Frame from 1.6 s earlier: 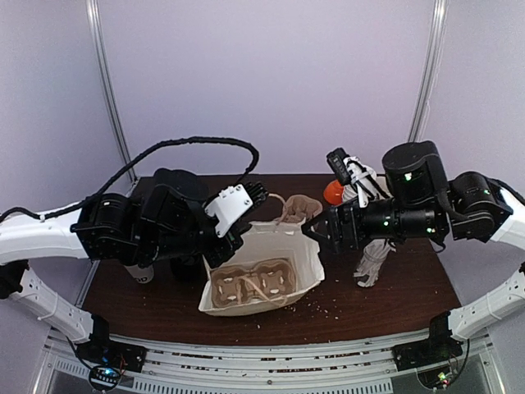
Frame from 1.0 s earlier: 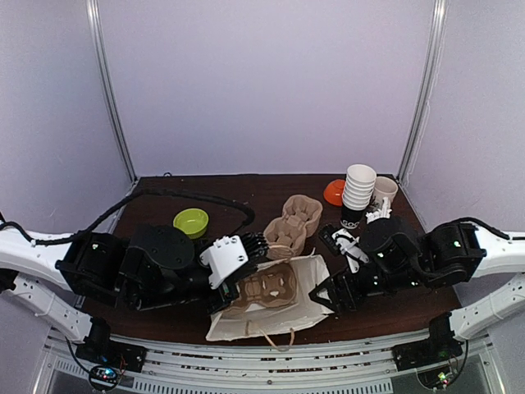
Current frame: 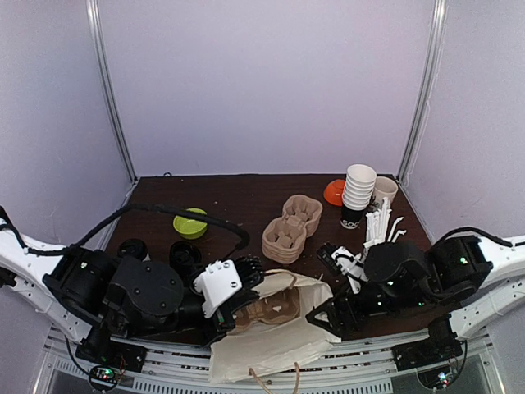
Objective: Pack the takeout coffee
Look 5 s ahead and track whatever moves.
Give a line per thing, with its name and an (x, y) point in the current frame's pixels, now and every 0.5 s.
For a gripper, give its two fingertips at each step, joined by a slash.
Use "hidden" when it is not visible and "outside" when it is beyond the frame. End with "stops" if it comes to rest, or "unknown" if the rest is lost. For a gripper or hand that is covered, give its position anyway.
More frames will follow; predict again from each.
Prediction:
white paper bag with handles: (272, 323) (280, 299) (283, 276) (277, 267) (276, 260) (282, 277) (278, 268) (285, 269) (282, 272) (279, 271) (277, 270)
brown pulp cup carrier: (263, 309) (270, 297) (274, 287) (269, 284) (270, 278) hidden (269, 286) (277, 291) hidden hidden hidden
robot's left gripper: (256, 295)/(256, 295) (253, 243)/(253, 243) (258, 228)/(258, 228) (257, 219)/(257, 219) (250, 210)/(251, 211) (259, 225)/(259, 225) (261, 229)/(261, 229) (268, 223)/(268, 223) (269, 227)/(269, 228) (258, 219)/(273, 241) (225, 183)/(248, 204)
robot's right gripper: (307, 319)/(328, 298) (300, 256)/(328, 237) (333, 198)/(363, 194) (330, 196)/(366, 196) (341, 182)/(376, 187) (347, 176)/(383, 183) (342, 185)/(378, 190) (342, 184)/(378, 189) (341, 187)/(377, 192) (342, 186)/(377, 191) (334, 190)/(371, 192)

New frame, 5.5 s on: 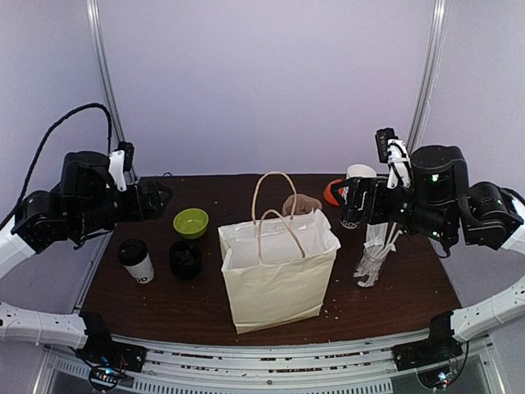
robot's left gripper: (140, 196)/(173, 193) (110, 234)/(142, 222) (111, 252)/(141, 241) (118, 253)/(148, 242) (120, 253)/(150, 243) (122, 253)/(152, 244) (116, 242)/(146, 231) (119, 249)/(149, 239) (116, 254)/(147, 246) (119, 257)/(150, 249) (121, 253)/(152, 245)
robot's right gripper: (332, 187)/(369, 186) (328, 190)/(365, 186) (327, 193)/(364, 188) (325, 195)/(362, 189) stops

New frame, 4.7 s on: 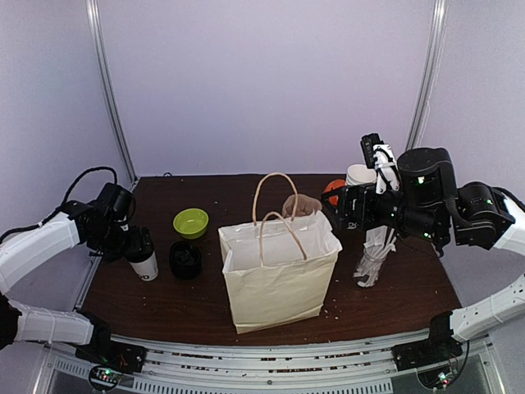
white coffee cup with black lid: (142, 259) (141, 261) (139, 263) (141, 263) (142, 263) (143, 261) (143, 253) (172, 227) (193, 277) (192, 296) (199, 302)
robot's left gripper: (121, 256)/(151, 248) (122, 252)/(153, 245) (120, 253)/(151, 248) (119, 255)/(150, 250) (122, 259)/(154, 255) (125, 260)/(154, 257) (123, 250)/(151, 246) (149, 223)/(178, 222) (166, 270)/(198, 277) (172, 290)/(202, 300) (177, 294)/(211, 307)

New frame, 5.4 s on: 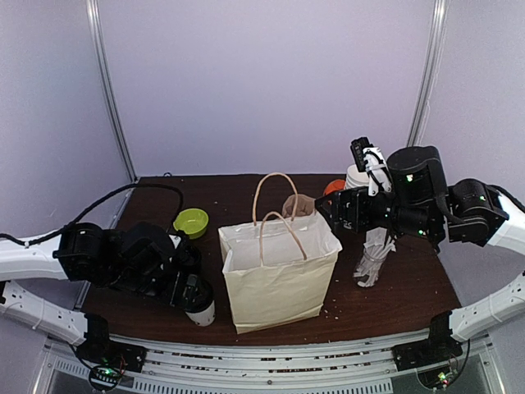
white paper bag with handles: (278, 271) (278, 271) (278, 271) (278, 271) (278, 271) (278, 271) (278, 271) (278, 271) (276, 272) (298, 259) (320, 260)
brown pulp cup carrier: hidden hidden hidden hidden hidden hidden hidden hidden hidden (295, 277) (316, 263)
robot's left gripper: (172, 285)/(205, 294) (184, 288)/(190, 289) (193, 298)/(194, 298) (174, 270)/(207, 274) (157, 262)/(191, 266) (191, 217)/(224, 219) (205, 185)/(237, 195) (210, 174)/(242, 192) (214, 170)/(245, 187) (212, 163)/(244, 178) (220, 164)/(247, 182)
robot's right gripper: (317, 203)/(353, 196) (316, 204)/(352, 197) (315, 206)/(351, 198) (318, 204)/(354, 196) (302, 189)/(339, 176) (306, 202)/(343, 188) (312, 226)/(341, 218) (312, 239)/(324, 235) (319, 227)/(319, 227) (328, 205)/(328, 205) (330, 200)/(330, 200)

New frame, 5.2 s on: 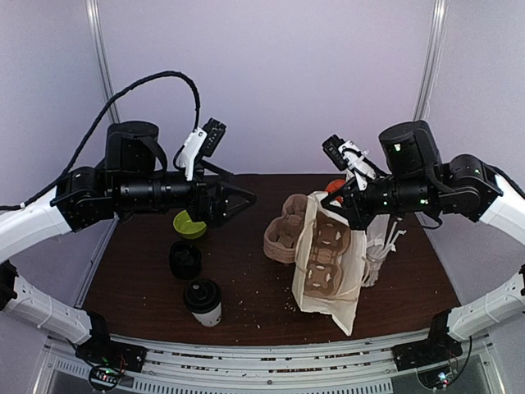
white paper bag with handles: (329, 261) (319, 276) (313, 235) (299, 203) (270, 198) (241, 194) (237, 195) (234, 197) (232, 198) (233, 200) (235, 202)
brown pulp cup carrier: (326, 257) (310, 271) hidden hidden hidden (238, 209) (238, 209) (239, 208) (240, 208) stops
robot's left gripper: (231, 177)/(255, 199) (234, 187)/(256, 212) (213, 165)/(241, 186) (179, 140)/(213, 153) (162, 137)/(197, 148) (190, 161)/(219, 180) (183, 157)/(212, 176) (171, 148)/(201, 170) (185, 157)/(209, 180) (174, 147)/(199, 170) (178, 154)/(201, 179)
robot's right gripper: (323, 203)/(323, 203) (320, 214)/(320, 214) (329, 165)/(329, 165) (297, 114)/(297, 114) (265, 122)/(265, 122) (255, 151)/(255, 151) (258, 162)/(258, 162) (261, 162)/(261, 162) (259, 169)/(259, 169) (264, 169)/(264, 169) (265, 172)/(265, 172)

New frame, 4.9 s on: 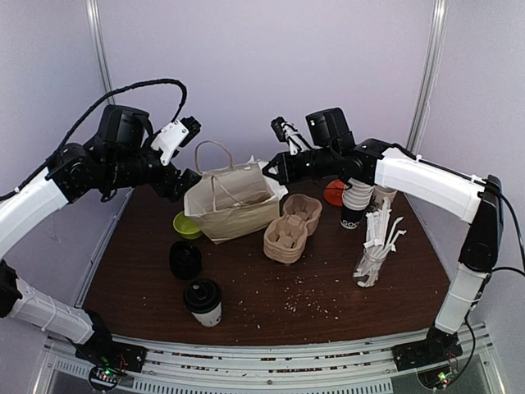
white paper bag with handles: (235, 202) (237, 204) (238, 205) (235, 205) (232, 203) (227, 198) (230, 193) (225, 186) (227, 180) (225, 185) (226, 187)
brown pulp cup carrier: (243, 211) (243, 211) (242, 210) (242, 209) (238, 211) (232, 213) (235, 204) (231, 204) (229, 194) stops
lime green bowl: (190, 224) (190, 224) (190, 224) (189, 225) (189, 225) (189, 225) (189, 225) (185, 225) (181, 226) (176, 229) (176, 229)
robot's left gripper: (176, 154)/(199, 179) (184, 157)/(203, 180) (201, 165)/(213, 182) (207, 169)/(216, 183) (211, 174)/(211, 174) (212, 169)/(212, 169) (214, 168)/(214, 168) (204, 163)/(204, 163) (207, 167)/(207, 167) (208, 171)/(208, 171) (209, 173)/(209, 173)
robot's right gripper: (265, 171)/(265, 171) (267, 175)/(267, 175) (266, 176)/(266, 176) (266, 173)/(266, 173) (263, 173)/(269, 172) (275, 160)/(295, 155) (266, 255)/(290, 230) (231, 283)/(257, 253) (190, 309)/(216, 276) (181, 306)/(208, 275) (186, 306)/(213, 276)

